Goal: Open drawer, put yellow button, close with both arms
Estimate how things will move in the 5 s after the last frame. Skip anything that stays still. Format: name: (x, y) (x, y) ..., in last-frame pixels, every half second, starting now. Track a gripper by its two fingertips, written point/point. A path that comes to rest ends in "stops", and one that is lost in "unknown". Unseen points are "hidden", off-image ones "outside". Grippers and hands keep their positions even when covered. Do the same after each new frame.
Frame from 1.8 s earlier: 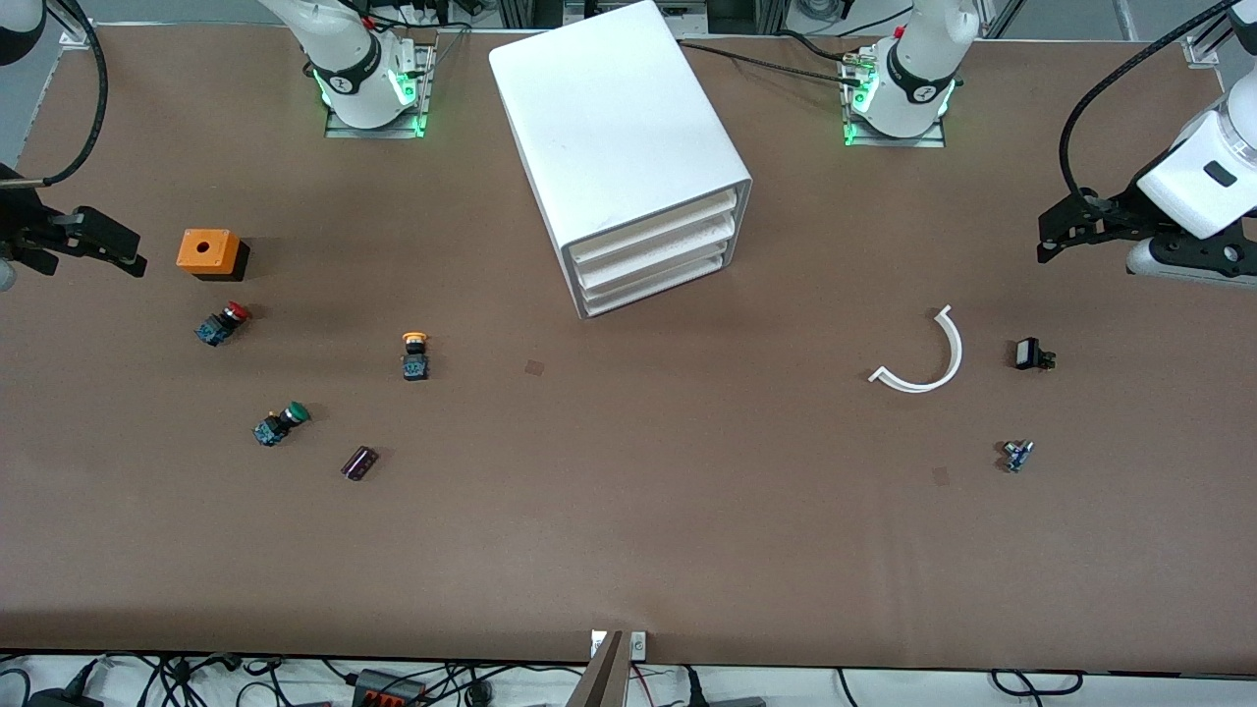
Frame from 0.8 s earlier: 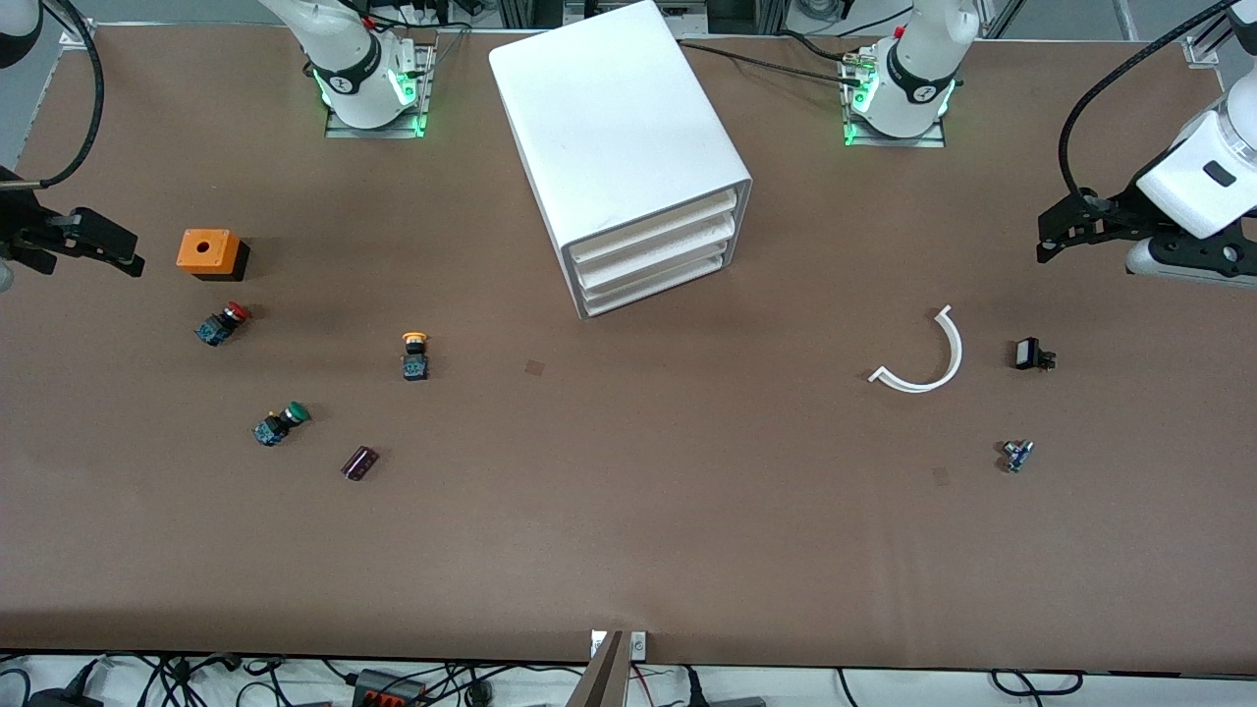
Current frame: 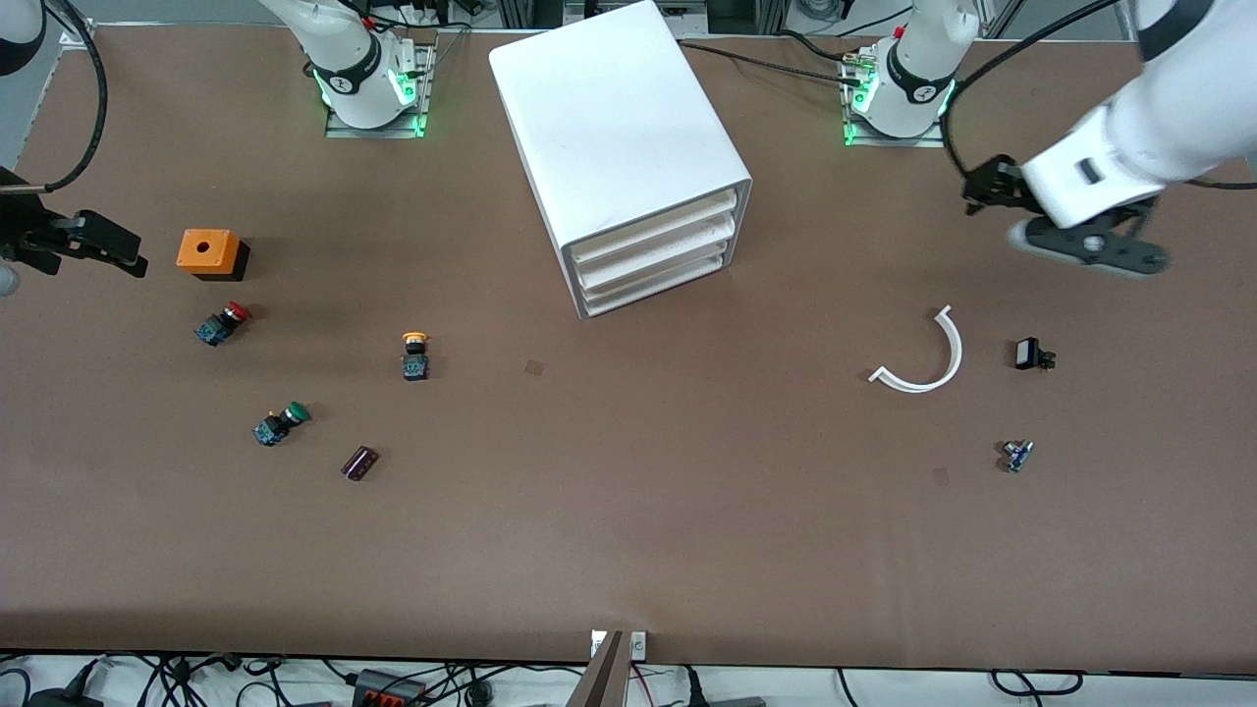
yellow push button: (414, 355) (414, 355) (414, 355) (414, 355) (414, 355) (414, 355) (414, 355) (414, 355) (413, 360) (380, 377) (398, 364)
white drawer: (623, 155) (623, 155) (623, 155) (623, 155) (623, 155) (623, 155) (643, 195) (669, 248) (672, 259) stops
robot's left gripper: (973, 210)/(1049, 229) (840, 189)/(892, 217) (748, 223)/(783, 252) (719, 216)/(734, 246) (699, 200)/(707, 227) (696, 207)/(698, 215) (708, 229)/(709, 235) (753, 299)/(754, 304) (768, 301)/(779, 324) (846, 317)/(888, 341) (898, 336)/(962, 357)
robot's right gripper: (59, 268)/(140, 270) (93, 277)/(168, 279) (199, 327)/(266, 321) (289, 347)/(348, 341) (325, 359)/(381, 351) (364, 370)/(417, 360) (379, 356)/(429, 347) (389, 361)/(437, 354) (403, 361)/(425, 359) (362, 380)/(388, 378) (379, 370)/(404, 379)

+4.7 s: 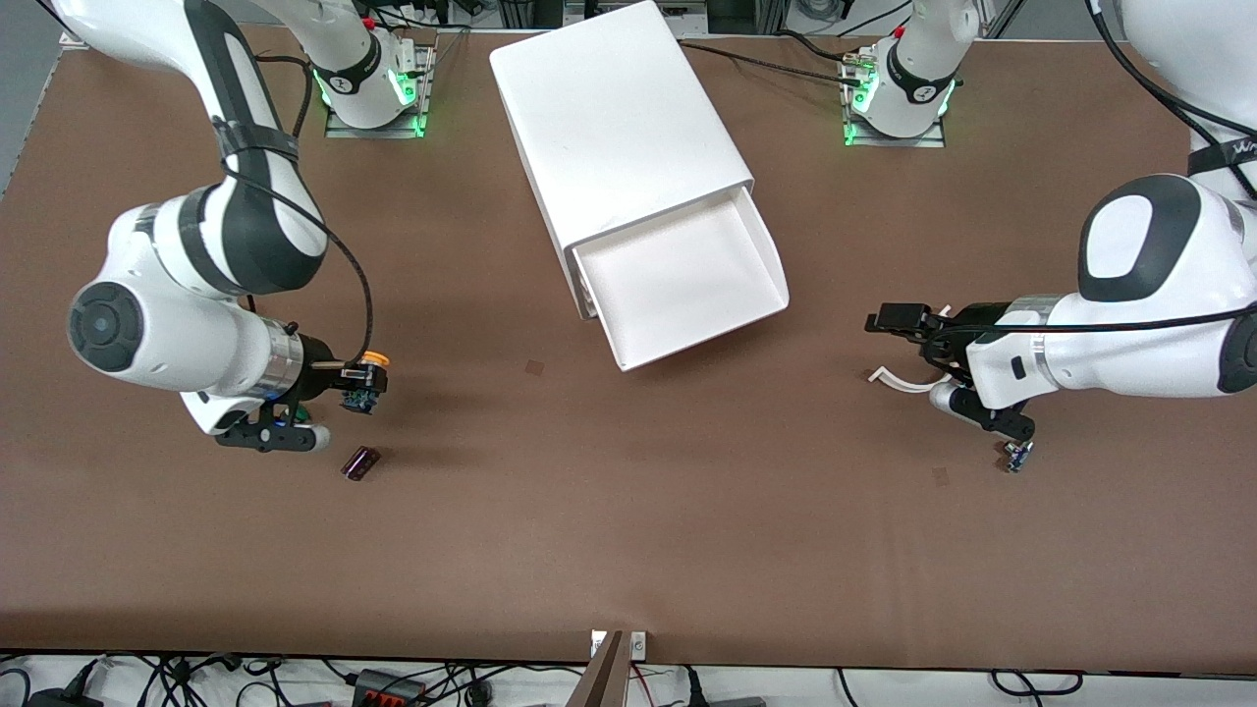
yellow push button: (365, 383) (413, 356) (504, 318) (623, 312) (671, 289) (678, 289) stops
robot's left gripper: (867, 324)/(916, 347) (908, 341)/(975, 360) (939, 390)/(1010, 405) (941, 398)/(1010, 405) (935, 393)/(1004, 401) (932, 392)/(1001, 400) (924, 383)/(994, 393) (925, 388)/(995, 397) (876, 385)/(942, 374) (763, 384)/(823, 362) (707, 365)/(766, 350)
robot's right gripper: (355, 383)/(381, 385) (401, 356)/(424, 369) (496, 311)/(514, 333) (617, 302)/(629, 327) (664, 276)/(674, 301) (673, 274)/(681, 299) (674, 262)/(687, 303) (644, 278)/(657, 338) (515, 294)/(549, 351) (358, 349)/(408, 393) (266, 369)/(322, 404)

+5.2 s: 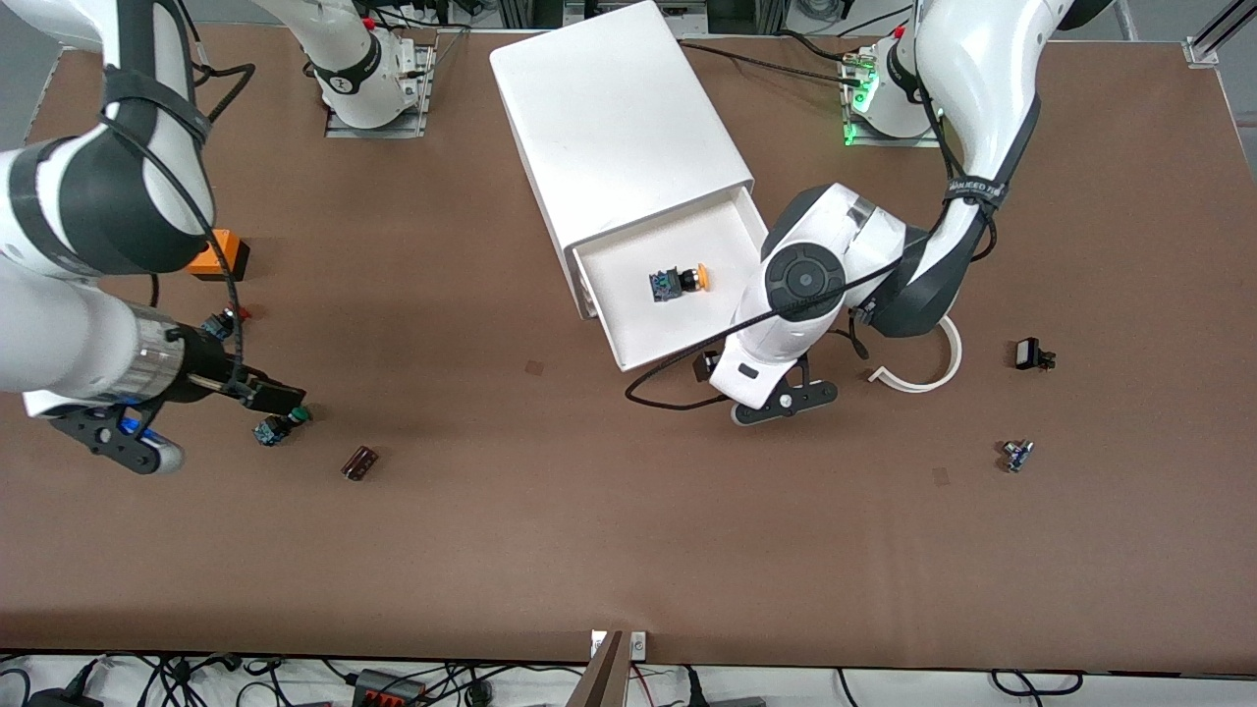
yellow push button: (680, 283) (680, 283) (658, 234) hidden hidden hidden hidden hidden hidden hidden hidden
white drawer: (672, 259) (672, 259) (648, 211) (629, 168) (623, 155) stops
robot's left gripper: (713, 374)/(771, 358) (691, 363)/(745, 343) (653, 308)/(705, 286) (637, 265)/(690, 245) (634, 252)/(687, 232) (723, 298)/(784, 289) (869, 323)/(940, 333) (954, 284)/(1032, 293) (1006, 255)/(1084, 269) (1017, 241)/(1094, 253) (1015, 242)/(1092, 255)
robot's right gripper: (236, 366)/(294, 397) (88, 346)/(156, 360) (21, 296)/(105, 304) (54, 282)/(134, 290) (59, 259)/(139, 266) (63, 255)/(142, 262) (63, 251)/(142, 258) (74, 247)/(152, 254) stops

